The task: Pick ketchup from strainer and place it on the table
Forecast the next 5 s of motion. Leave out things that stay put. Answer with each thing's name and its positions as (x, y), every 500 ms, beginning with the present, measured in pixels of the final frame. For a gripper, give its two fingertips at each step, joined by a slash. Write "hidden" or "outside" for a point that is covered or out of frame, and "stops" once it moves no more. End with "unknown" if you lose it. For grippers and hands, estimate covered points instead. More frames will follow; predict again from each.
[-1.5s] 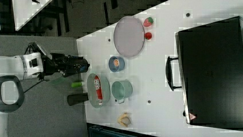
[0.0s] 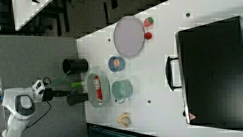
red ketchup bottle: (98, 89) (98, 89) (98, 89) (98, 90) (98, 91) (93, 90) (83, 83) (107, 73) (127, 67) (141, 74) (146, 77)
black robot gripper: (76, 93)/(77, 92) (84, 91)/(84, 89) (97, 93)/(96, 91) (102, 93)/(100, 92) (102, 93)/(100, 91) (97, 91)/(95, 89) (86, 86)/(84, 83) (110, 77)/(107, 74) (130, 73)/(126, 69) (142, 81)/(138, 77) (143, 82)/(137, 76)

